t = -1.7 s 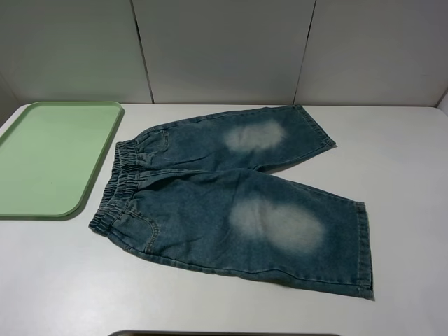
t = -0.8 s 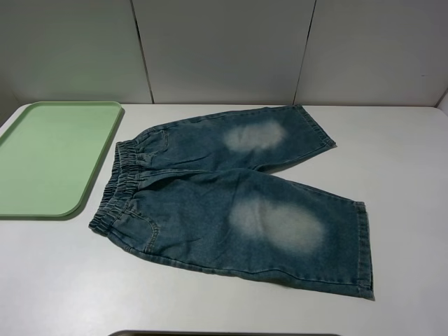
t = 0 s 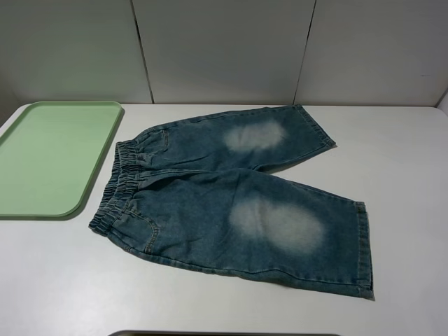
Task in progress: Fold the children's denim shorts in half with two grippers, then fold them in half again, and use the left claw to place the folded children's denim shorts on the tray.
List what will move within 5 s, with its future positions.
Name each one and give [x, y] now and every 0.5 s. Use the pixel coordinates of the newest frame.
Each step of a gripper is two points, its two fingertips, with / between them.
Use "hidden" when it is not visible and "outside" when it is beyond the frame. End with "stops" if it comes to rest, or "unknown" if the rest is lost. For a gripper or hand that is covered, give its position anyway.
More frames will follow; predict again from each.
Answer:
left gripper: outside outside outside outside outside [50, 134]/[53, 215] [90, 147]/[83, 230] [103, 153]/[98, 232] [117, 159]/[112, 233] [123, 160]/[119, 233] [125, 159]/[121, 232]
right gripper: outside outside outside outside [429, 208]/[436, 134] [387, 250]/[392, 170] [375, 281]/[374, 208] [366, 295]/[357, 225] [357, 309]/[339, 242] [355, 296]/[343, 255] [357, 274]/[354, 264]

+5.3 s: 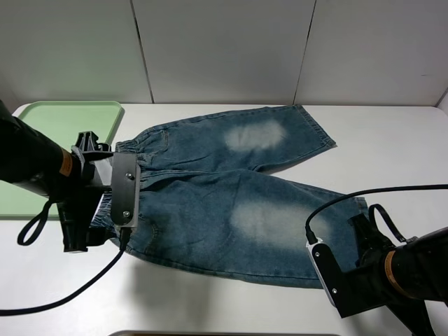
children's denim shorts: [239, 200] [240, 200] [240, 200] [240, 200] [241, 200] [240, 199] [238, 192] [232, 174] [225, 157] [218, 149] [210, 144]
left gripper: [122, 160]/[118, 234] [118, 189]/[107, 258] [120, 191]/[112, 255] [130, 191]/[125, 248] [133, 208]/[130, 237] [129, 218]/[130, 225] [126, 206]/[128, 212] [122, 194]/[124, 199] [118, 175]/[120, 181] [101, 146]/[101, 152] [92, 134]/[91, 140]
right gripper: [358, 271]/[355, 263] [362, 267]/[360, 260] [363, 266]/[361, 259] [363, 266]/[360, 259] [362, 267]/[359, 260] [362, 266]/[359, 259] [364, 247]/[362, 240] [346, 189]/[345, 182] [349, 124]/[348, 118] [331, 120]/[329, 115] [311, 110]/[309, 105]

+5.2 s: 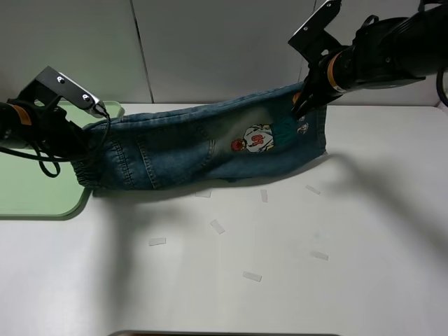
left gripper: [91, 138]/[90, 144] [96, 129]/[94, 135] [103, 109]/[96, 127] [103, 88]/[93, 116] outside outside outside outside outside outside outside
right gripper: [300, 102]/[298, 97] [302, 103]/[301, 97] [300, 96]/[298, 83] [317, 72]/[304, 64] outside outside outside outside outside outside outside

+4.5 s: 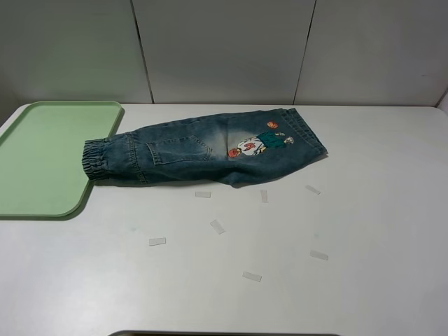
children's denim shorts: [210, 148] [210, 148] [210, 148] [210, 148] [210, 148] [210, 148] [210, 148] [210, 148] [210, 148] [227, 149] [274, 149]
right gripper: outside outside [344, 24]/[405, 16] [328, 55]/[380, 49] [310, 89]/[351, 87] [301, 104]/[336, 104] [292, 127]/[323, 127] [288, 130]/[317, 129] [283, 134]/[302, 134] [306, 136]/[311, 136] [352, 131]/[356, 131]

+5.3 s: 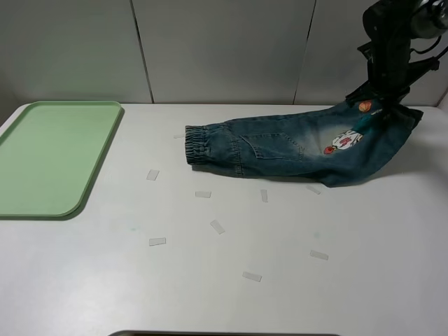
children's denim shorts: [308, 145] [288, 144] [263, 146] [254, 146] [253, 151] stops
right gripper: [384, 114]/[389, 114] [324, 107]/[328, 107] [255, 113]/[260, 113] [214, 109]/[234, 106] [191, 96]/[239, 86] [212, 75]/[252, 66] [276, 66]/[302, 70] [337, 66]/[374, 80] outside outside outside

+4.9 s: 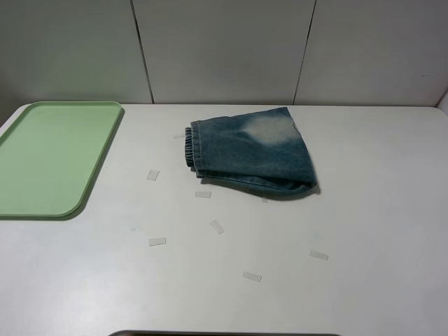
left gripper: outside outside outside outside outside outside [119, 129]/[79, 146] [132, 124]/[96, 142] [162, 124]/[131, 142] [196, 131]/[168, 148] [199, 136]/[171, 153]

